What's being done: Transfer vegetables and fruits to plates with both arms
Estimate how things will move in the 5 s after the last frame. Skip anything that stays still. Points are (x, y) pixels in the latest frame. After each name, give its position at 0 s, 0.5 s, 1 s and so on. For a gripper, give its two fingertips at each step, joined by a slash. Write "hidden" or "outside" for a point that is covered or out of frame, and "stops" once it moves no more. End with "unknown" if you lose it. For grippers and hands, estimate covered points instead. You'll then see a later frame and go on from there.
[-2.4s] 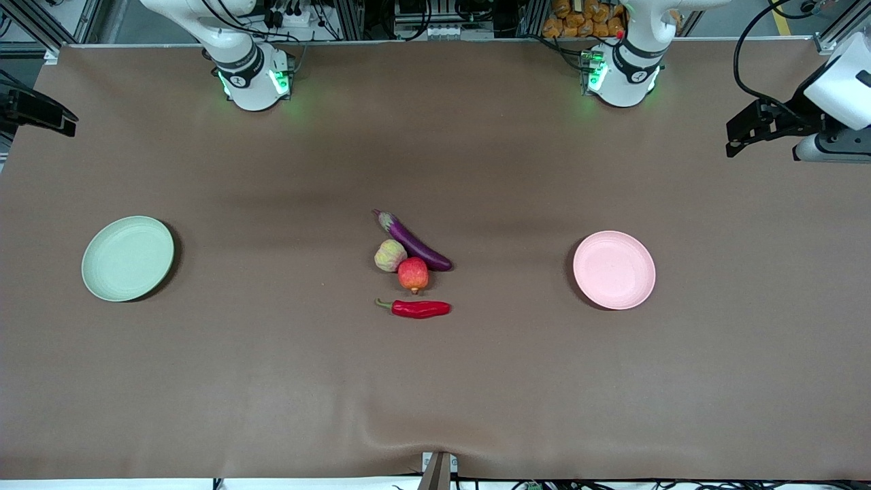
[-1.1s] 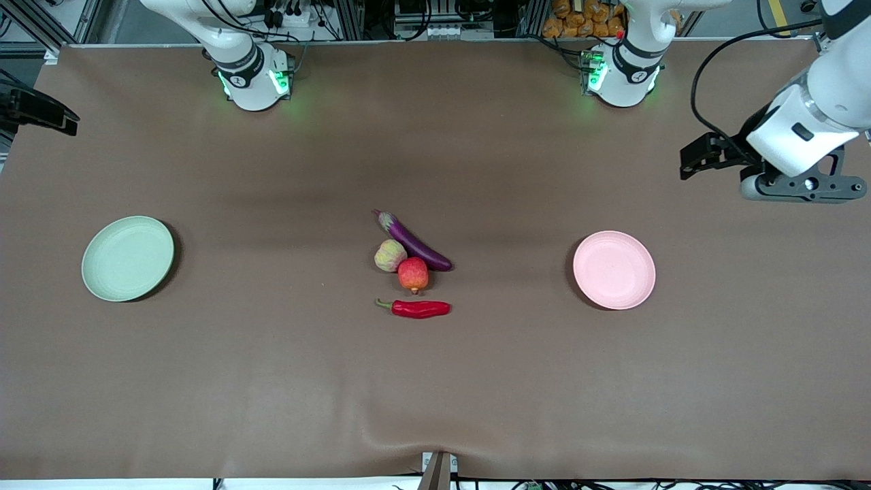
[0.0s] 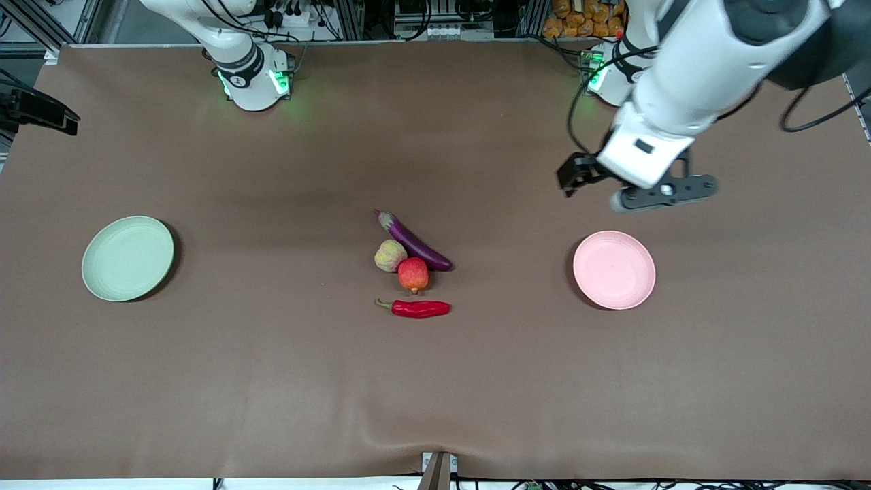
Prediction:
purple eggplant: (415, 244) (415, 244) (415, 244) (415, 244) (415, 244) (415, 244) (415, 244) (413, 239) (415, 221) (460, 213) (547, 234)
robot's left gripper: (568, 194)/(620, 185) (469, 206)/(515, 193) (407, 249)/(436, 223) (426, 268)/(447, 238) (445, 261)/(464, 231) (443, 271)/(459, 242) (441, 273)/(457, 245) (441, 266)/(449, 251) (445, 251)/(452, 240) (478, 233)/(486, 222) (588, 285)/(599, 276)
robot's right gripper: (29, 134)/(81, 135) (30, 135)/(81, 137) (44, 149)/(93, 151) (59, 168)/(107, 170) (89, 203)/(137, 204) (157, 232)/(199, 241) (211, 245)/(247, 263) (244, 245)/(278, 266) (270, 247)/(301, 270) (324, 255)/(348, 281) (351, 257)/(372, 284)

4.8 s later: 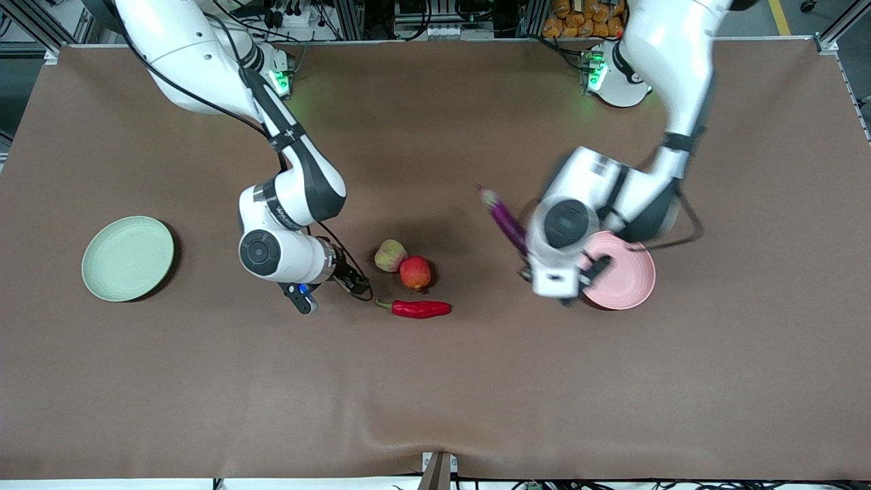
purple eggplant: (508, 226) (596, 243) (604, 258) (611, 272) (612, 276) hidden hidden (612, 276) stops
pale yellow-green peach: (391, 255) (391, 255) (389, 254) (388, 253) (336, 243) (241, 233) (170, 225) (114, 218) (119, 230) (124, 231) (130, 231)
robot's left gripper: (538, 266)/(548, 256) (620, 294)/(633, 287) (631, 309)/(645, 306) (624, 319)/(638, 316) (613, 322)/(651, 314) (590, 327)/(629, 314) (528, 316)/(560, 294) (469, 309)/(489, 278) (422, 310)/(431, 279) (415, 318)/(423, 289) (420, 324)/(427, 295)
robot's right gripper: (343, 256)/(365, 282) (367, 251)/(388, 279) (373, 247)/(394, 274) (380, 251)/(395, 269) (338, 246)/(356, 263) (229, 238)/(253, 247) (148, 228)/(171, 232) (111, 226)/(134, 227) (108, 236)/(136, 236) (102, 233)/(137, 234) (127, 225)/(162, 231)

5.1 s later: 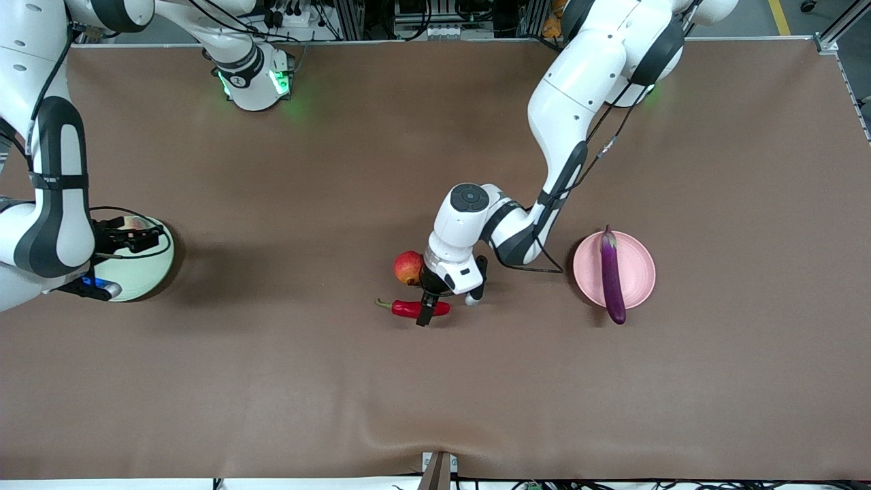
red pomegranate: (410, 268) (410, 268) (410, 268) (410, 268) (410, 268) (410, 268) (410, 268) (410, 268) (408, 269) (389, 270) (297, 257)
red chili pepper: (416, 309) (416, 308) (416, 306) (441, 311) (499, 302) hidden hidden hidden (592, 267) stops
robot's left gripper: (420, 325)/(428, 296) (419, 323)/(425, 301) (419, 319)/(422, 307) (445, 328)/(447, 315) (486, 314)/(494, 303) (570, 288)/(583, 282) (582, 271)/(596, 268) (581, 267)/(595, 265) (579, 273)/(605, 269) (579, 277)/(621, 271) (604, 258)/(652, 254)
robot's right gripper: (131, 224)/(166, 231) (158, 225)/(192, 238) (191, 232)/(222, 250) (240, 235)/(268, 257) (295, 248)/(318, 276) (337, 268)/(355, 298) (382, 266)/(405, 290) (387, 266)/(416, 282) (396, 263)/(426, 277) (383, 266)/(409, 280) (296, 253)/(326, 265)

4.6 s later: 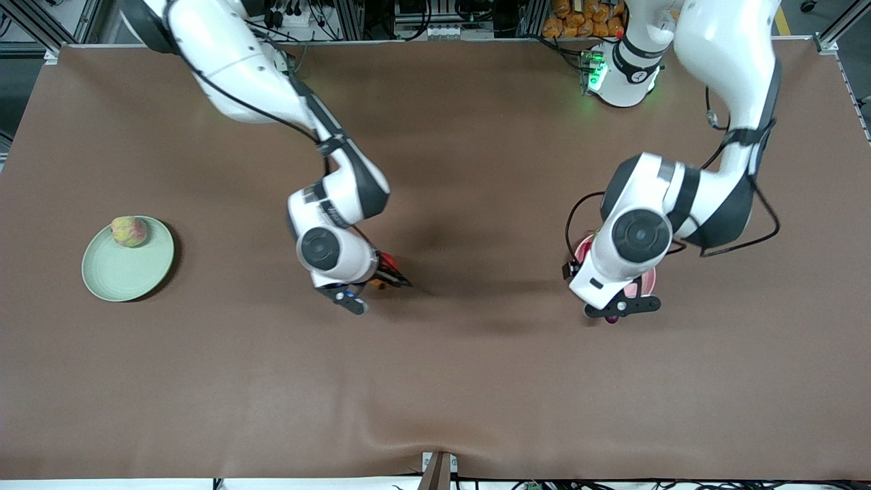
red pomegranate: (382, 270) (265, 253) (192, 250) (134, 251) (139, 255) (145, 260) stops
robot's left gripper: (578, 276)/(622, 270) (622, 248)/(672, 244) (668, 211)/(722, 211) (715, 183)/(772, 186) (760, 161)/(822, 165) (750, 156)/(812, 160) (748, 164)/(809, 167) (745, 161)/(807, 166) (737, 160)/(798, 166) stops
robot's right gripper: (369, 264)/(396, 279) (261, 251)/(292, 261) (158, 246)/(190, 248) (125, 255)/(156, 255) (123, 260)/(158, 259) (153, 258)/(185, 255) (119, 257)/(156, 247) (41, 199)/(95, 188) (27, 147)/(81, 144) (31, 137)/(86, 137) (8, 136)/(67, 133)

